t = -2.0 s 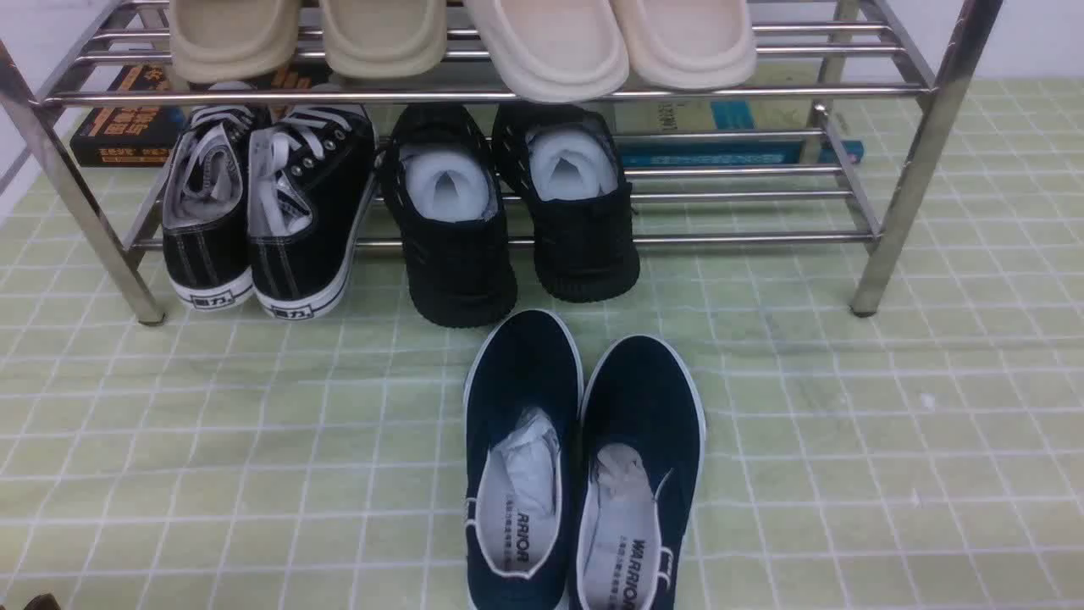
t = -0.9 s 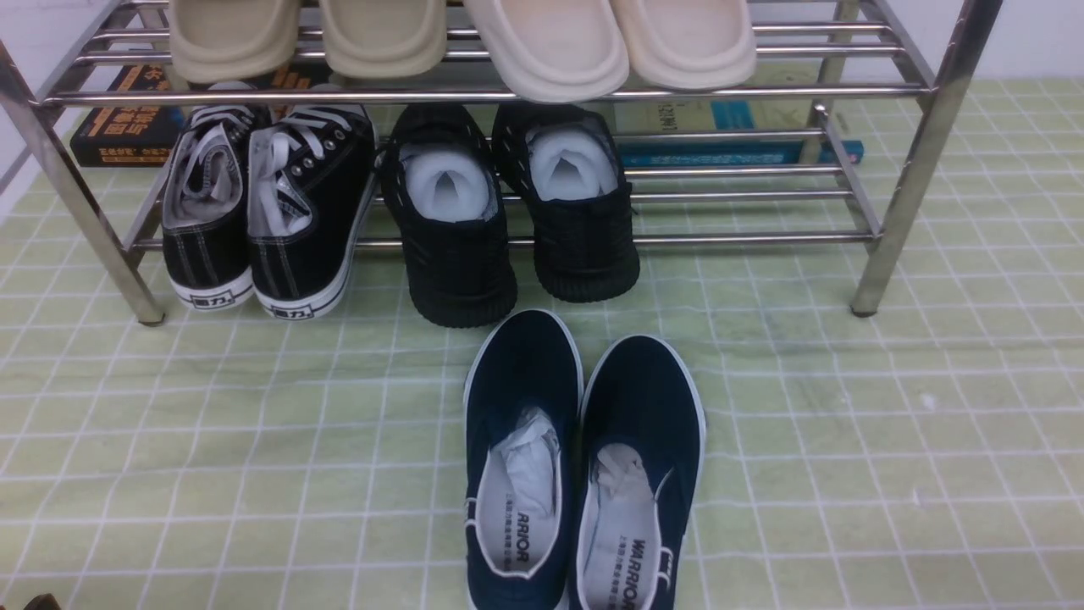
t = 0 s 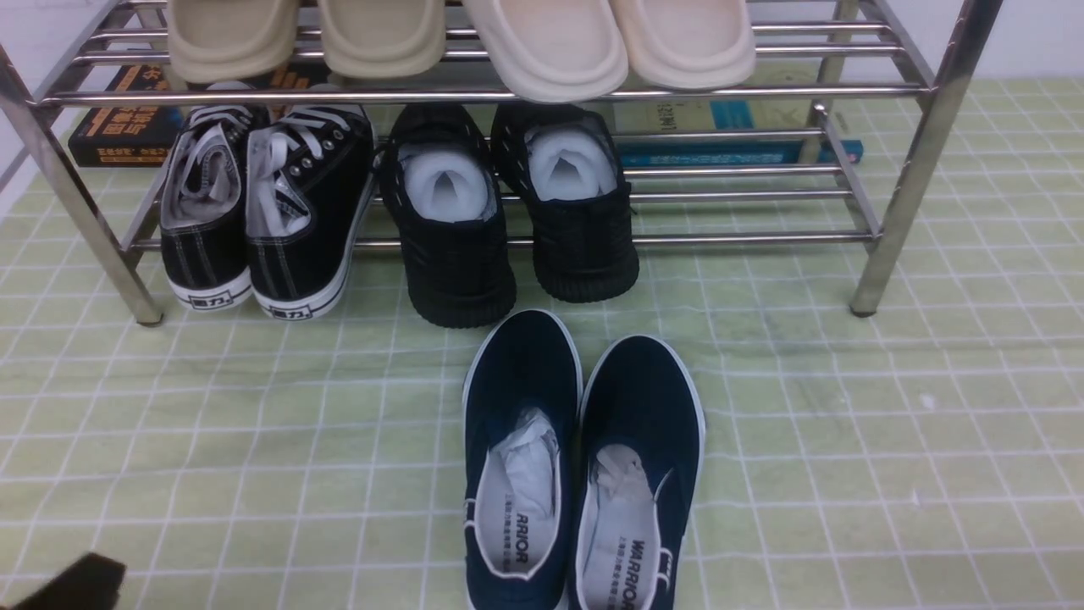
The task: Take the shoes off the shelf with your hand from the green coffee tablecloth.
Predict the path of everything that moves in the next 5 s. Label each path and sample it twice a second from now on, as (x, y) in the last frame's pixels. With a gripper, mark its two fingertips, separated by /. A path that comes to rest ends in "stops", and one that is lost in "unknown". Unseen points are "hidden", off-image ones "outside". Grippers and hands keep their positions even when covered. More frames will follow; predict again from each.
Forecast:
black canvas sneaker with white laces: (213, 202) (213, 202) (213, 202) (213, 202) (215, 203) (180, 232) (61, 305) (144, 498) (196, 487) (222, 499) (234, 495)
robot's left gripper: (94, 600)/(101, 576) outside (62, 247)/(96, 235) (114, 227)/(179, 203) (158, 237)/(194, 223) (115, 234)/(117, 234) outside outside (108, 508)/(111, 506) (120, 518)/(123, 515) (133, 546)/(140, 540)

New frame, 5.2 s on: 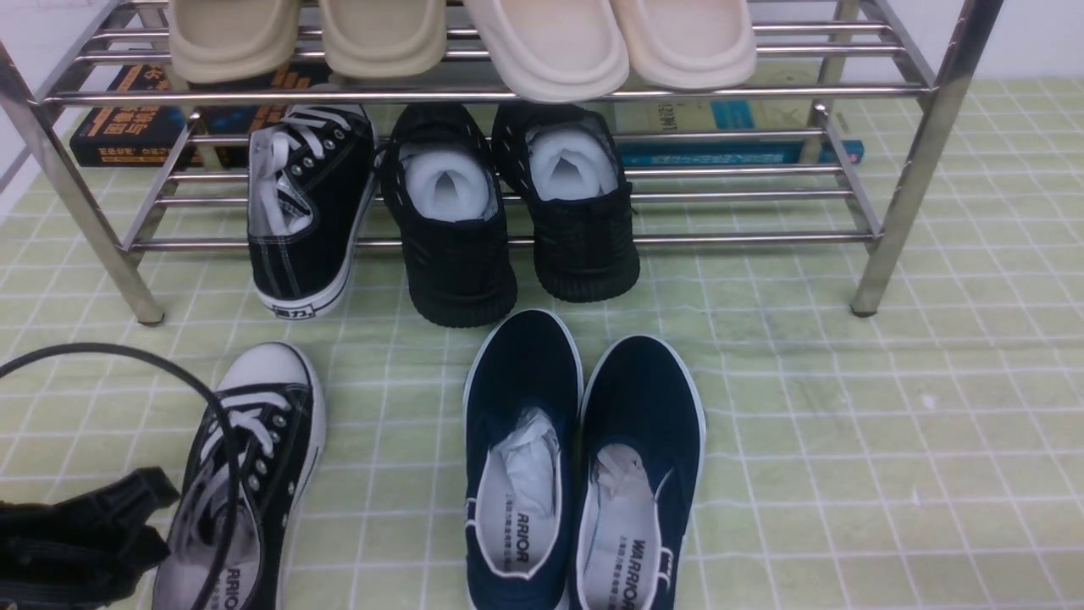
black canvas sneaker with white laces: (308, 207) (308, 207) (308, 207) (308, 207) (307, 207) (300, 220) (311, 309) (327, 416) (340, 454) (350, 446) (365, 467)
robot's left gripper: (126, 565)/(150, 545) (30, 445)/(74, 419) (88, 268)/(97, 264) (197, 230)/(248, 206) (220, 249)/(266, 226) (251, 241)/(252, 241) (183, 244)/(184, 243) (241, 446)/(242, 445) (298, 439)/(301, 438) (290, 409)/(294, 407) (322, 446)/(326, 444)

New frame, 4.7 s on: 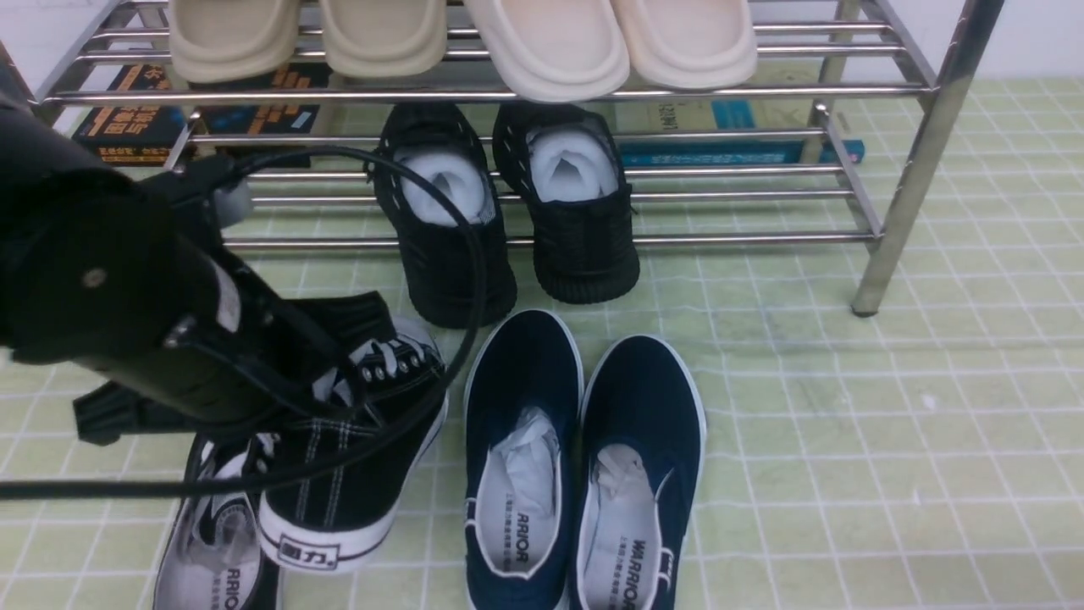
black canvas sneaker with white laces: (351, 446) (375, 481) (384, 495) stops
robot's left gripper: (295, 407)/(299, 405) (330, 454)/(341, 450) (275, 390)/(316, 388) (57, 460)/(57, 460) (183, 530)/(184, 530) (198, 575)/(201, 576) outside outside outside stops

